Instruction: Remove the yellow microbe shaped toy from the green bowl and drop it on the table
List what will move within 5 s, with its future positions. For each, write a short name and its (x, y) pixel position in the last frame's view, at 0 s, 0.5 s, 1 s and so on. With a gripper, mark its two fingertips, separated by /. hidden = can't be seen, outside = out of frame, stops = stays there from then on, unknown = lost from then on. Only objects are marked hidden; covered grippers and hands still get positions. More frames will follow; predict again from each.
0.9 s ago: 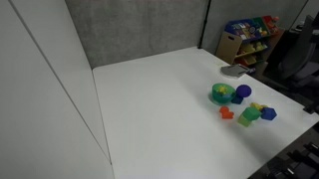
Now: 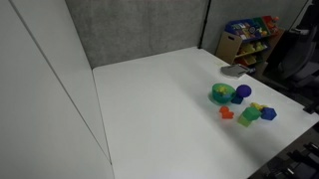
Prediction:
gripper: (317, 43)/(304, 43) (287, 39)/(271, 40) (258, 47)/(242, 48) (243, 56)/(228, 57) (239, 69)/(224, 70) (238, 78)/(223, 79) (237, 79)/(223, 79) (231, 82)/(218, 83) (229, 85)/(217, 87) (228, 87)/(217, 88) (224, 88)/(219, 89)

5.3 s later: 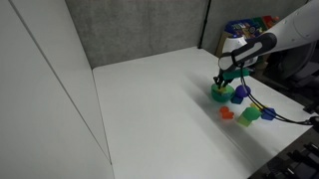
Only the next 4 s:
yellow microbe-shaped toy: (221, 90) (219, 86) (215, 79) (203, 80) (200, 101) (211, 102) stops
gripper: (224, 87)/(219, 88) (223, 84)/(218, 85) (218, 76)/(214, 77) (207, 76)/(202, 77) (200, 89)/(196, 91) (207, 94)/(200, 96) (221, 84)/(209, 88) (241, 78)/(227, 81) (267, 61)/(252, 64)

